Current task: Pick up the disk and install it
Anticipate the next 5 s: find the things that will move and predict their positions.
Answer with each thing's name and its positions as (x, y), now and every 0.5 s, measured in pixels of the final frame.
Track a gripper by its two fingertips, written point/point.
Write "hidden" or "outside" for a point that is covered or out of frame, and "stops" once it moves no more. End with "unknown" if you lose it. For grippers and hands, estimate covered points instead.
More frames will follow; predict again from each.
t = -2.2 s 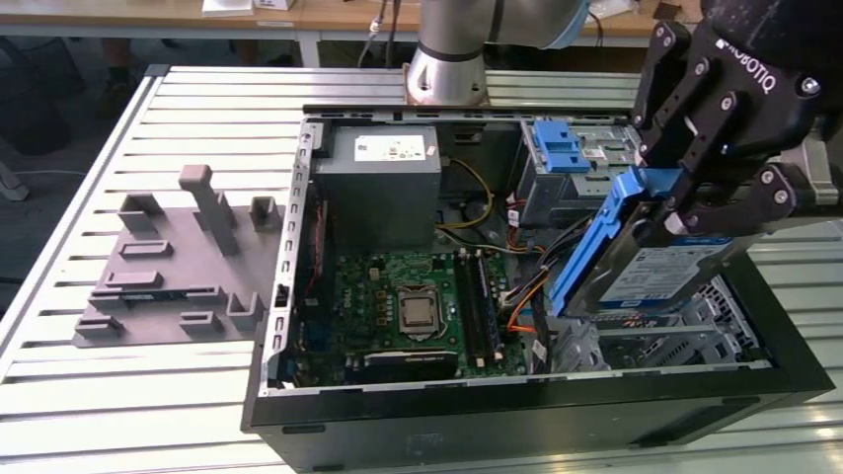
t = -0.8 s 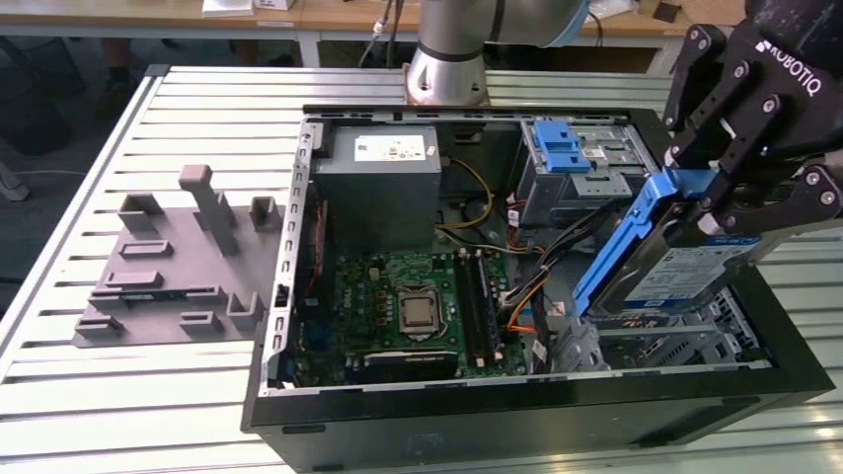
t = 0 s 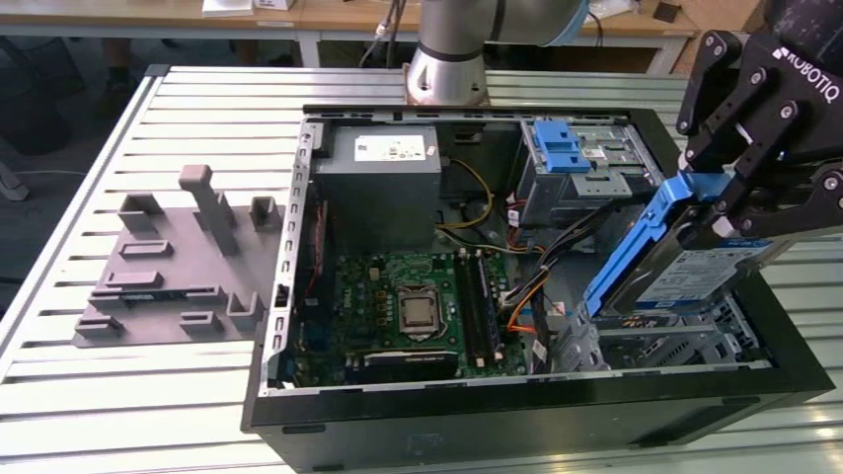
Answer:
hard disk in blue caddy: (693, 250) (692, 253) (692, 256) (691, 258) (690, 261) (690, 263) (689, 265) (687, 268) (684, 271) (682, 275) (678, 279)
gripper: (678, 207)/(695, 240) (681, 210)/(698, 242) (681, 212)/(699, 245) (679, 216)/(696, 248) (677, 219)/(694, 251) (676, 222)/(692, 254) (674, 226)/(689, 258) (670, 231)/(685, 263) (668, 234)/(682, 266) (664, 238)/(679, 270) (661, 243)/(675, 274)

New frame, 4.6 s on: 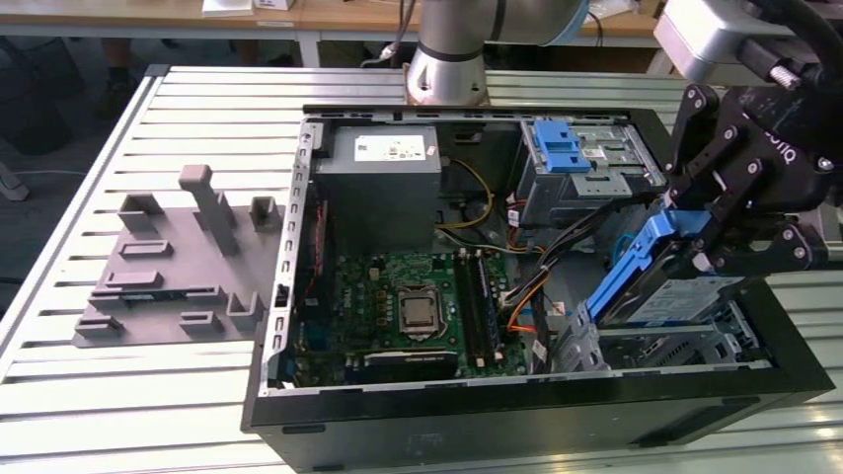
hard disk in blue caddy: (681, 275) (677, 280) (673, 284) (669, 288) (658, 299) (648, 310) (637, 321) (626, 331) (621, 336) stops
gripper: (664, 239)/(678, 270) (660, 244)/(675, 275) (657, 248)/(671, 279) (653, 253)/(667, 284) (649, 259)/(662, 289) (645, 264)/(657, 294) (640, 264)/(656, 303) (639, 267)/(653, 304) (642, 282)/(646, 293) (641, 290)/(642, 290) (638, 294)/(639, 294)

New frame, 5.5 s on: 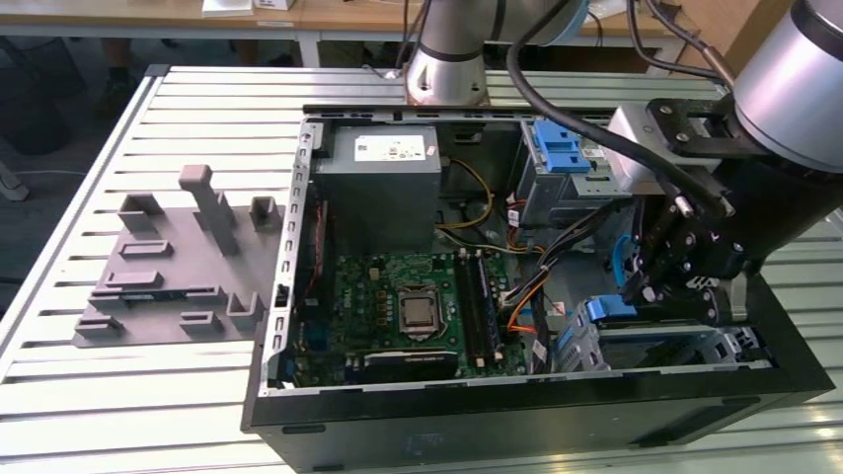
gripper: (635, 297)/(636, 298) (632, 301)/(632, 302) (629, 304)/(630, 305) (627, 307)/(628, 308) (625, 309)/(626, 310) (623, 312)/(624, 312) (623, 313)/(623, 313) (625, 310)/(625, 311) stops

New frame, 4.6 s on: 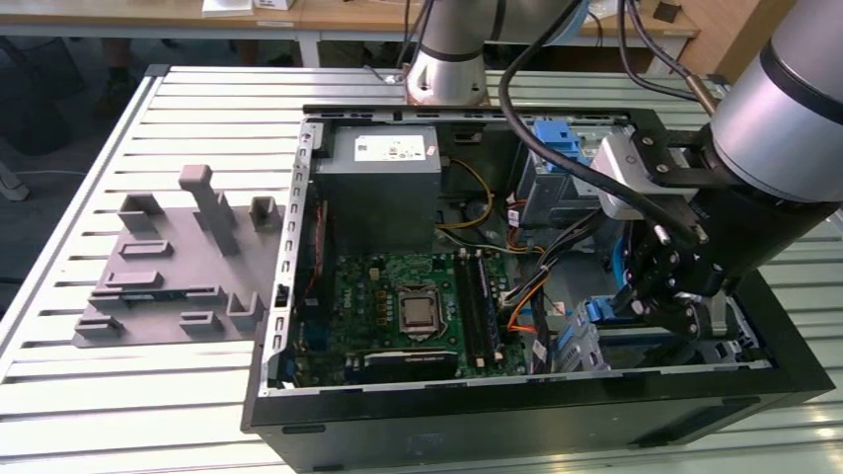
gripper: (626, 309)/(626, 309) (627, 307)/(628, 308) (629, 305)/(629, 305) (630, 302)/(630, 303) (631, 302)/(632, 303) (650, 301)/(650, 302) (659, 294)/(660, 295) (672, 279)/(673, 280) (678, 275)/(679, 275) (693, 272)/(693, 273) (709, 269)/(709, 270)

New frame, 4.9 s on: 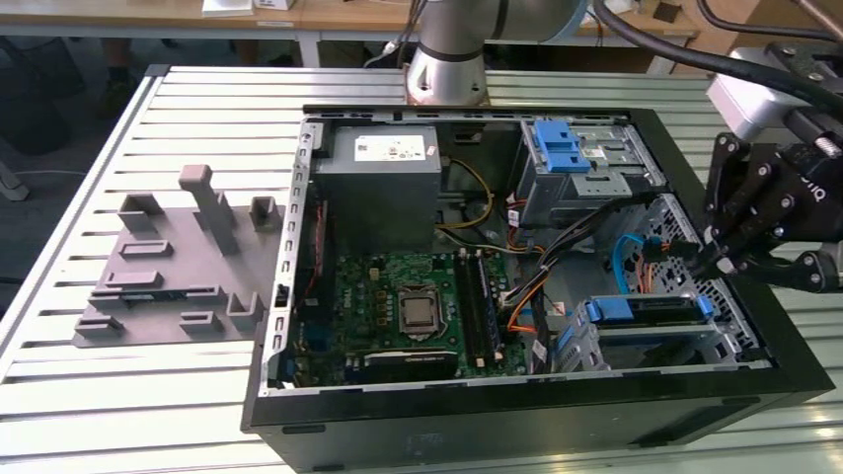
gripper: (706, 270)/(706, 270) (715, 265)/(715, 266) (714, 263)/(715, 263) (712, 259)/(712, 260) (706, 251)/(707, 252) (706, 251)/(707, 253) (699, 243)/(704, 257) (693, 241)/(698, 255) (686, 234)/(693, 254) (681, 231)/(687, 250) (676, 230)/(683, 249)

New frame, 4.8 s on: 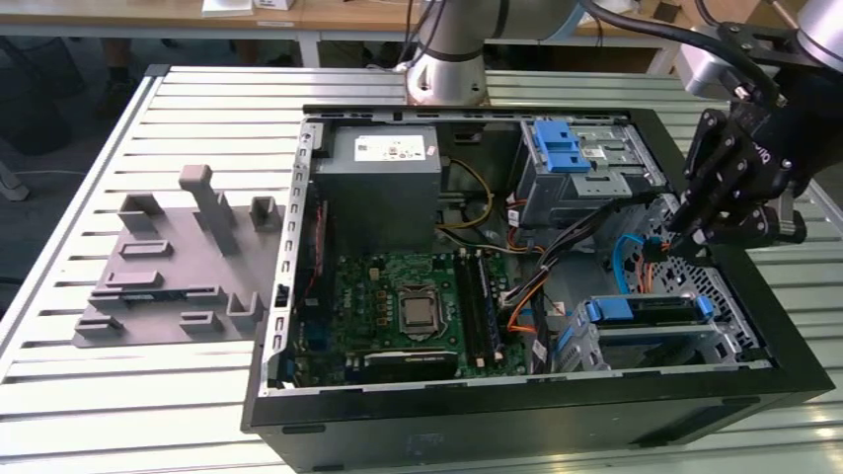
gripper: (678, 230)/(684, 248) (676, 231)/(682, 249) (678, 239)/(680, 244) (678, 239)/(680, 245) (679, 240)/(681, 247) (679, 240)/(683, 252) (680, 244)/(682, 250) (681, 246)/(683, 251) (683, 249)/(685, 255) stops

